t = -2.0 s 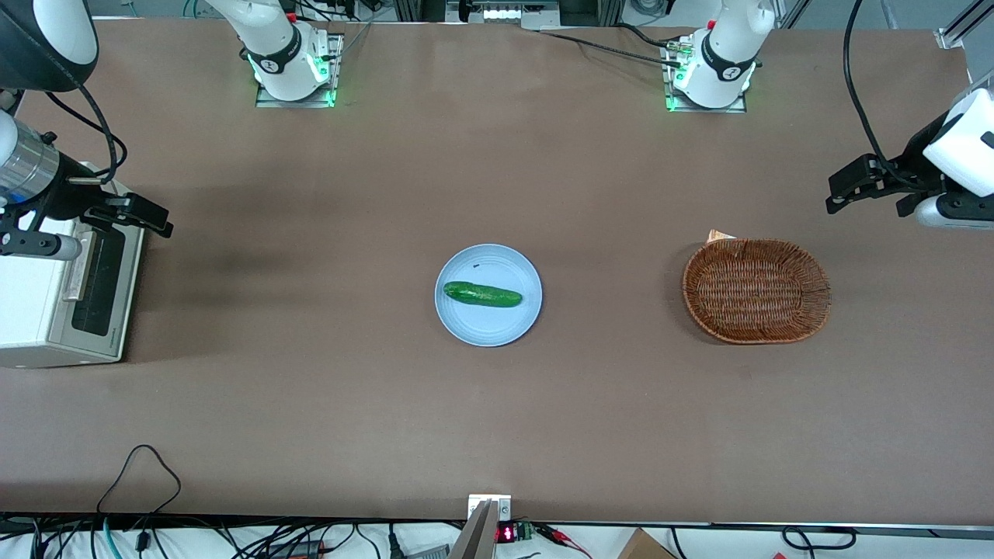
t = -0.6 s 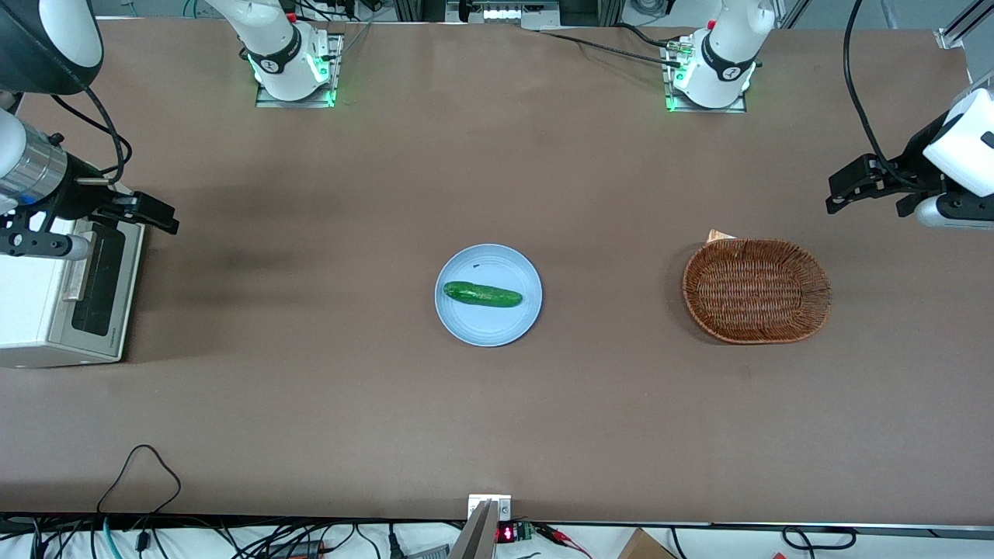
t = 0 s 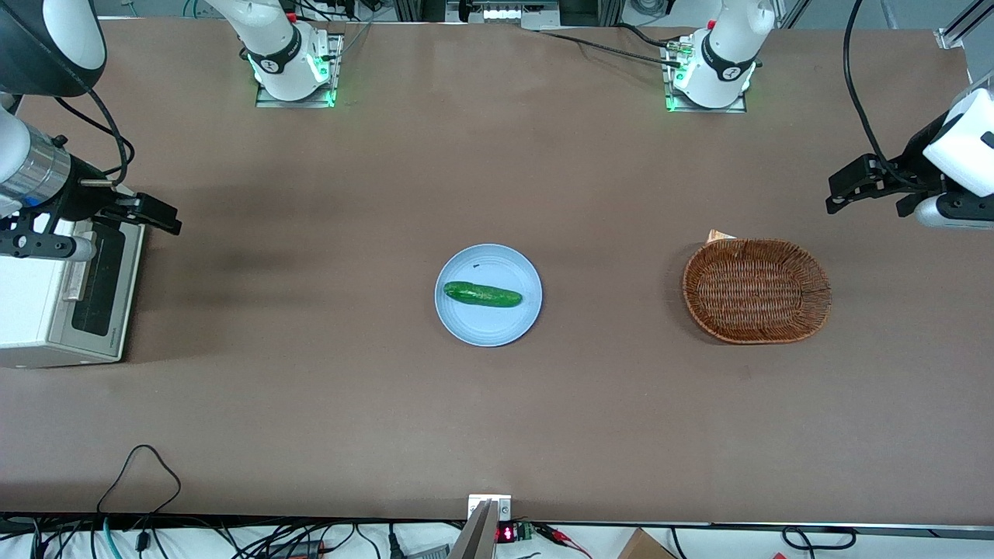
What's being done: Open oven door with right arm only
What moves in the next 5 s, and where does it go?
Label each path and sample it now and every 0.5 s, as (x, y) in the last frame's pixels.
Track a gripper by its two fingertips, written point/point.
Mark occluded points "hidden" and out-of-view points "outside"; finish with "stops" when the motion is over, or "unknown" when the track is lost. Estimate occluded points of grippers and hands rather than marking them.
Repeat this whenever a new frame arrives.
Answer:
oven door with glass window: (98, 286) (98, 286) (98, 286) (98, 286) (98, 286) (98, 286) (98, 286) (98, 286) (102, 285) (120, 283) (139, 284)
gripper: (122, 225)/(176, 229) (144, 230)/(169, 232) (157, 232)/(158, 232) (139, 215)/(139, 215) (104, 238)/(106, 238) (61, 261)/(63, 261) (66, 266)/(67, 267) (78, 270)/(79, 270) (84, 270)/(85, 270) (127, 272)/(128, 273) (165, 277)/(166, 277)

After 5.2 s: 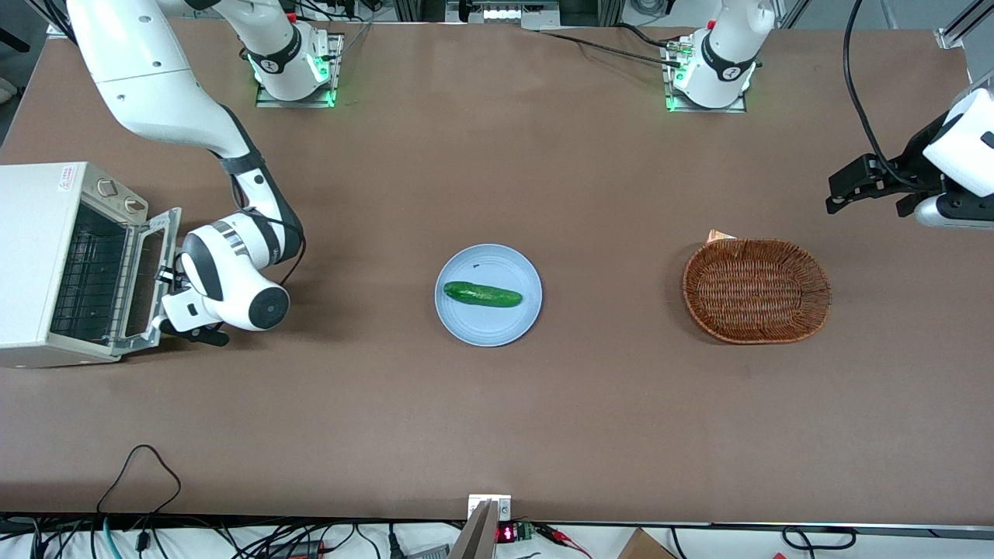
oven door with glass window: (144, 284) (155, 287) (159, 289) stops
gripper: (174, 279)/(175, 279) (190, 284)/(191, 284) (203, 286)/(204, 286) (219, 286)/(220, 286) (228, 288)/(233, 289) (184, 261)/(225, 276) (103, 223)/(157, 238) (80, 201)/(136, 212) (111, 214)/(167, 220) (115, 181)/(172, 182) (115, 184)/(171, 185)

